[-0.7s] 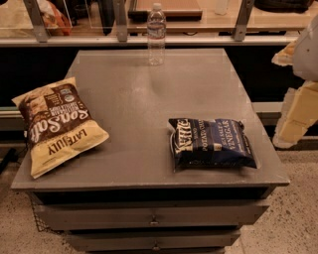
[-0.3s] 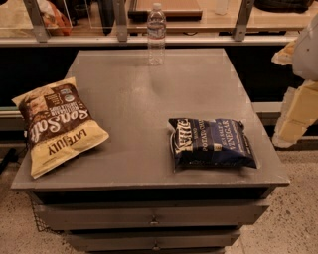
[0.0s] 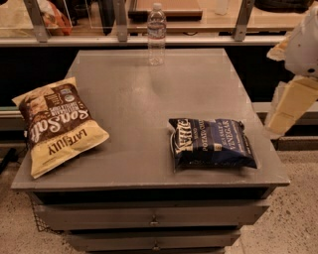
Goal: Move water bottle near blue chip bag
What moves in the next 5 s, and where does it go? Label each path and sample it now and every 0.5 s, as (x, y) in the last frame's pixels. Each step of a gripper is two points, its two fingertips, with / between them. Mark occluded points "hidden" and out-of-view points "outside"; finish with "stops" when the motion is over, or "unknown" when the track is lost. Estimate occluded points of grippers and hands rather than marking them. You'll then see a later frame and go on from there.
clear plastic water bottle: (157, 36) (157, 36) (157, 36) (157, 36) (157, 36) (157, 36) (157, 36) (157, 36) (157, 36) (158, 36) (163, 35)
robot gripper: (271, 134)/(269, 55) (227, 114)/(234, 57) (206, 104)/(217, 56) (196, 97)/(210, 54) (178, 84)/(194, 48) (157, 68)/(174, 39) (145, 52)/(163, 29) (139, 39)/(158, 21) (133, 31)/(154, 15) (140, 28)/(153, 18) (153, 26)/(159, 20)

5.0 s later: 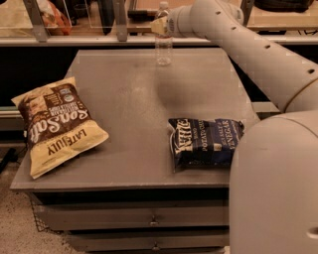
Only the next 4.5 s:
clear plastic water bottle: (163, 35) (180, 35) (197, 35) (218, 50) (234, 60) (239, 76) (235, 82) (228, 85) (226, 88) (224, 88)
robot gripper: (153, 26)/(159, 20) (170, 26)/(177, 20) (188, 26)/(194, 19) (208, 42)/(213, 34) (224, 52)/(228, 43) (229, 68)/(234, 59) (226, 74)/(230, 64) (220, 78)/(224, 68) (209, 85)/(225, 66) (202, 94)/(231, 61)

